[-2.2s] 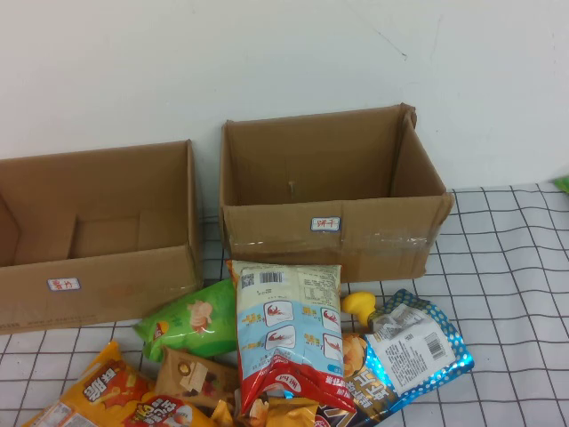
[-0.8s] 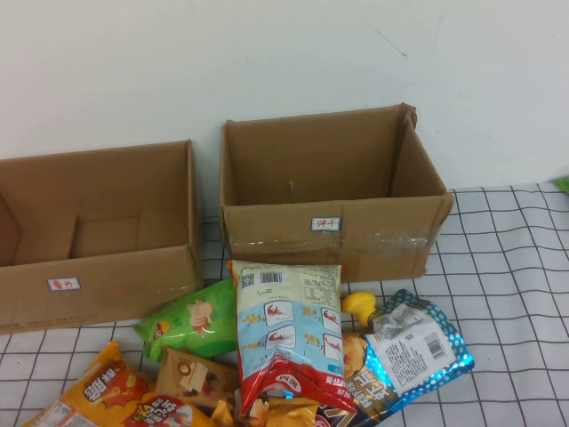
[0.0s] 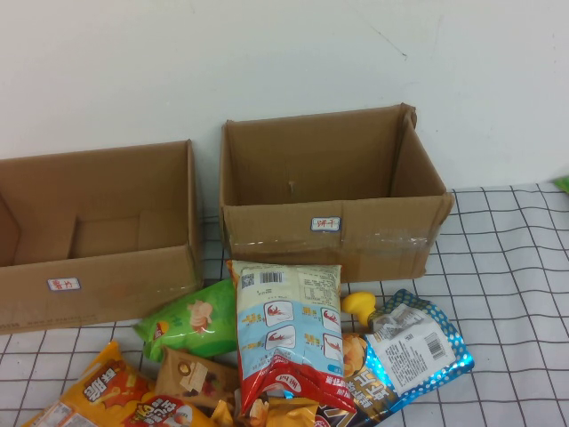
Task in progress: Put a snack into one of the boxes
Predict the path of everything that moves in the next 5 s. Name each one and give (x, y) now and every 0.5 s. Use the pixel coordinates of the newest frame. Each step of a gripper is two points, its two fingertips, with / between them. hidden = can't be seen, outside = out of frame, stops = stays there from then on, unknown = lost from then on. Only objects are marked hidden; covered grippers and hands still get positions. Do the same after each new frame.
red, blue and cream snack bag: (291, 336) (291, 336) (291, 336) (291, 336) (291, 336) (291, 336) (294, 335) (310, 331) (317, 338) (297, 353) (290, 390)
blue Vikar chip bag: (382, 366) (382, 366) (382, 366) (382, 366) (382, 366) (382, 366) (385, 365) (397, 362) (401, 367) stops
robot's left gripper: outside outside outside (47, 376)/(47, 376) (160, 349)/(160, 350) (211, 336)/(255, 361) (278, 345)/(300, 401) (284, 350)/(299, 390) (294, 361)/(294, 362) (293, 310)/(293, 310) (290, 359)/(291, 359)

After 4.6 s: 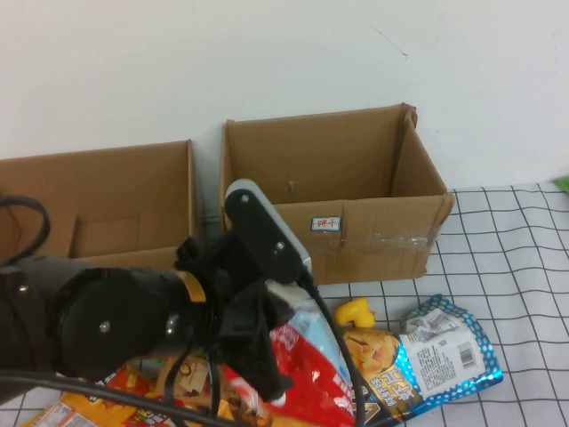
red, blue and cream snack bag: (292, 356) (290, 399) (289, 424) (289, 424) (289, 424) (303, 425) hidden (277, 425) (303, 392) (288, 351) (256, 328)
robot's left gripper: (290, 319)/(290, 319) (284, 371)/(286, 374) (217, 419)/outside outside outside outside outside outside (303, 380)/(304, 379) (244, 250)/(244, 250) (140, 125)/(140, 125)

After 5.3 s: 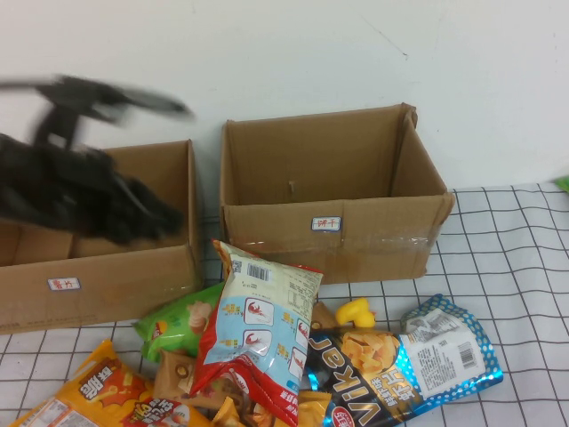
red, blue and cream snack bag: (259, 329) (259, 329) (261, 330) (266, 332) (279, 336) (296, 339) (271, 319) (217, 286) (132, 281) stops
blue Vikar chip bag: (401, 367) (401, 367) (401, 367) (401, 367) (401, 366) (409, 367) (414, 369) stops
robot's left gripper: (175, 218)/(184, 222) (206, 262)/(255, 261) (230, 272)/(274, 274) (224, 294)/(265, 303) (246, 311)/(288, 319) (271, 318)/(273, 319) (268, 278)/(269, 278) (218, 241)/(218, 241) (91, 76)/(91, 76) (92, 125)/(92, 125) (120, 153)/(152, 169)

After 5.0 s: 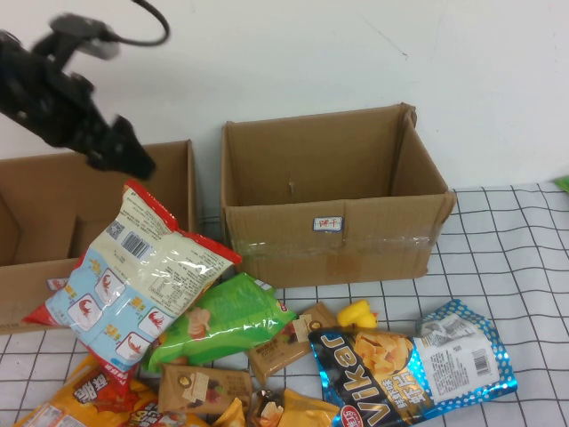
red, blue and cream snack bag: (132, 281) (128, 287) (126, 281) (120, 217) (86, 123) (99, 198) (123, 206) (131, 214) stops
robot's left gripper: (120, 153)/(152, 169) (124, 204)/(162, 221) (143, 211)/(146, 213) (118, 109)/(118, 109) (76, 51)/(77, 51) (24, 91)/(66, 94) outside outside outside outside outside
robot's right gripper: outside outside outside outside outside outside outside outside (547, 368)/(547, 368) outside outside

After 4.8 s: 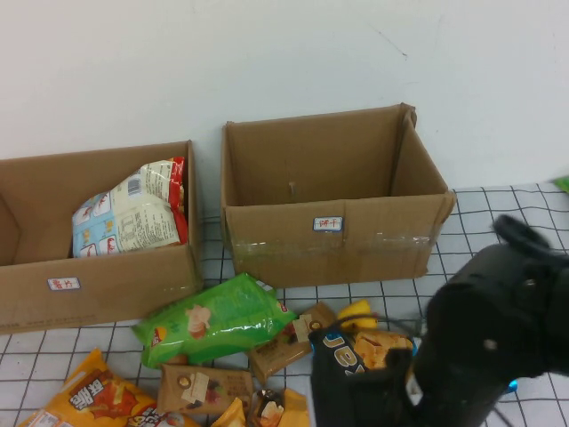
robot's right gripper: outside outside outside outside (304, 413)/(303, 406) (357, 144)/(361, 140) (384, 171)/(412, 152) (360, 249)/(361, 249) (282, 391)/(282, 391) (253, 425)/(273, 381) outside/(275, 390)

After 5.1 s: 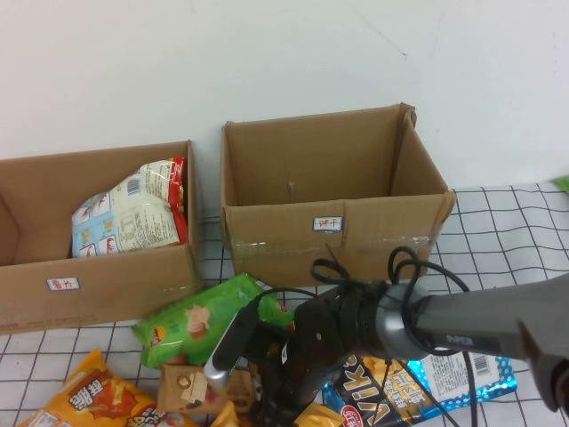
small orange and dark brown snack packet: (273, 418) (262, 406) (270, 207) hidden hidden hidden hidden hidden hidden hidden hidden
robot's right gripper: outside/(276, 392) (252, 401)/(264, 376) (272, 208)/(292, 185) (346, 161)/(383, 139) (423, 86)/(424, 86) (557, 250)/(557, 250) outside outside outside outside outside

